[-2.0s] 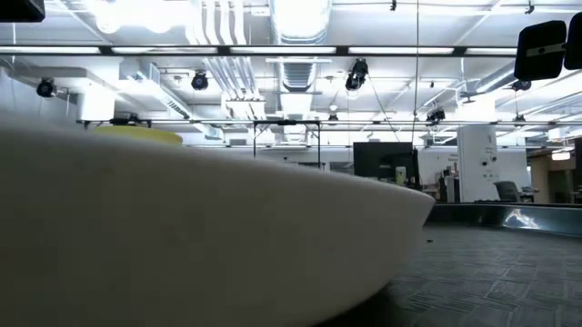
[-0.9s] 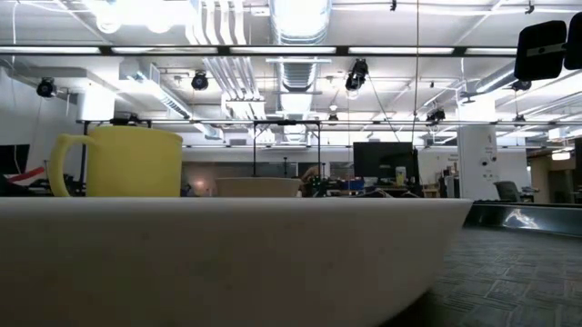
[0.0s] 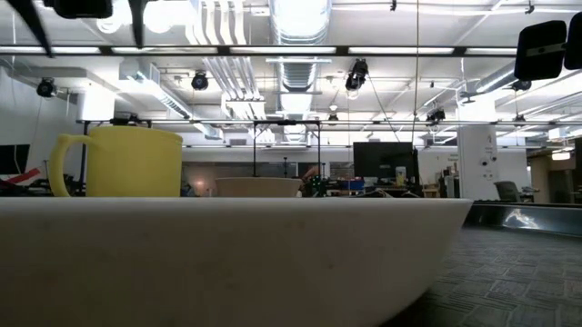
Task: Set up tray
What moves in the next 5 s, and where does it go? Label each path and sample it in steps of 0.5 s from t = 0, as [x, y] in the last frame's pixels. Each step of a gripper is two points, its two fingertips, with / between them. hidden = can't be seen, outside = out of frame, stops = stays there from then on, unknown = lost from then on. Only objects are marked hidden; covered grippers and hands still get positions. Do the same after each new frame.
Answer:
white bowl: [258, 196] [258, 196] [258, 196] [258, 196] [258, 196] [258, 196] [259, 196] [262, 193] [270, 179] [279, 166] [287, 149]
robot's left gripper: [66, 48]/[143, 41] [161, 91]/[207, 84] [203, 110]/[233, 104] [200, 131]/[225, 126] [204, 158]/[229, 154] [216, 180]/[240, 175] [222, 185]/[242, 180] [233, 185]/[238, 184] [241, 180]/[241, 180] [245, 159]/[245, 159] [247, 129]/[247, 129]

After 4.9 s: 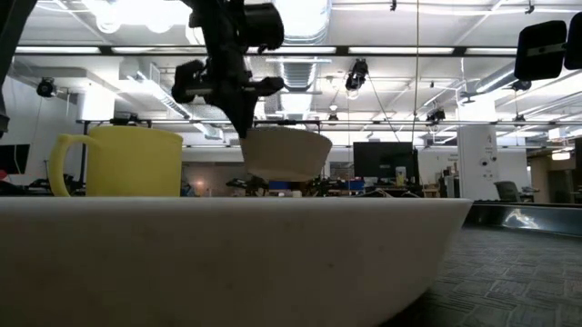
white bowl: [286, 154] [295, 127] [305, 99] [287, 59] [258, 36] [228, 58] [198, 80] [174, 103] [153, 125] [154, 128] [155, 134]
robot's left gripper: [244, 136]/[245, 136] [254, 110]/[254, 110] [243, 82]/[243, 82] [207, 48]/[207, 48] [162, 19]/[163, 19] [117, 31]/[117, 31] [85, 70]/[85, 70] [53, 81]/[53, 81] [34, 100]/[37, 99] [34, 99]/[39, 97] [6, 70]/[69, 44]

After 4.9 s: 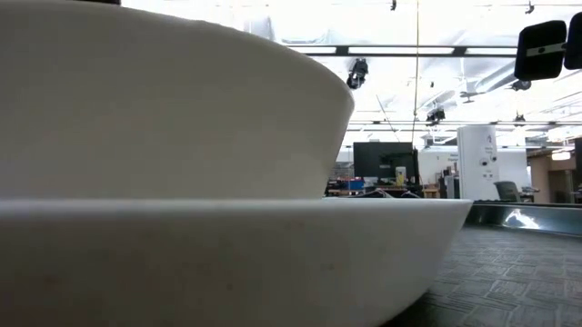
robot's left gripper: [13, 89]/[63, 69] outside outside outside outside outside outside outside outside outside outside
robot's right gripper: outside outside outside outside outside/[571, 11] outside outside outside/[470, 1] outside outside outside

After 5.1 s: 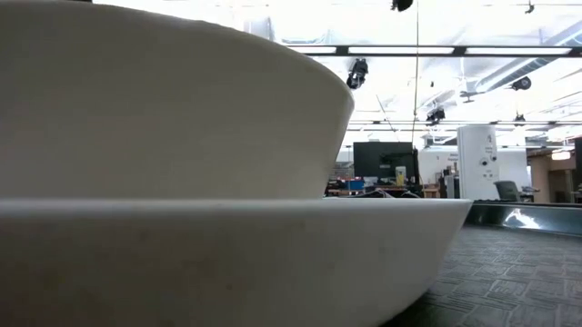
robot's left gripper: outside outside outside [112, 45]/[77, 25] [111, 65]/[76, 49] stops
robot's right gripper: outside [357, 7]/[360, 12] [359, 41]/[363, 46] [372, 77]/[375, 81] [376, 84]/[378, 87] [377, 86]/[377, 87] [381, 91]/[379, 89] [379, 101]/[379, 100] [372, 135]/[372, 132] [378, 140]/[378, 137] [396, 160]/[396, 155]

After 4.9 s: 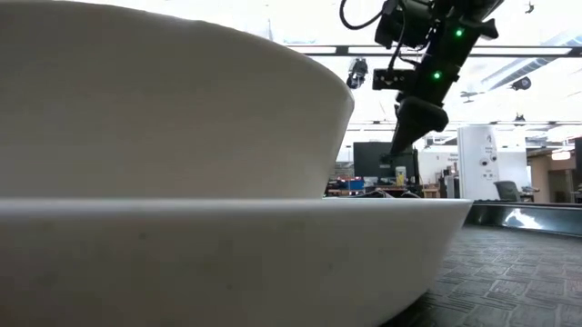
folded grey cloth napkin: hidden hidden hidden hidden hidden hidden [345, 207] [344, 205] [345, 207] [345, 204] [342, 180]
robot's right gripper: [393, 156]/[392, 152] [393, 174]/[386, 166] [387, 196]/[382, 184] [385, 203]/[380, 189] [385, 204]/[378, 189] [380, 211]/[373, 196] [375, 208]/[371, 196] [372, 200]/[372, 195] [375, 204]/[374, 201] [377, 206]/[377, 206] [355, 156]/[355, 156]

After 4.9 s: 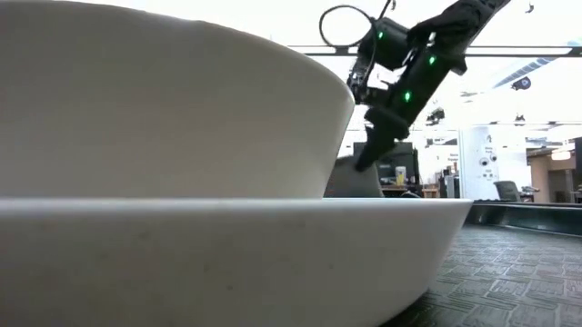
folded grey cloth napkin: [340, 187] [348, 153] [356, 118] [378, 76] [435, 62] [474, 82] [513, 102] [536, 125] [534, 154] [532, 183] [537, 206]
robot's right gripper: [358, 170]/[358, 170] [355, 107]/[355, 107] [365, 54]/[365, 54] outside outside outside outside outside [534, 97]/[535, 98] [517, 110]/[519, 116] [488, 90]/[495, 121]

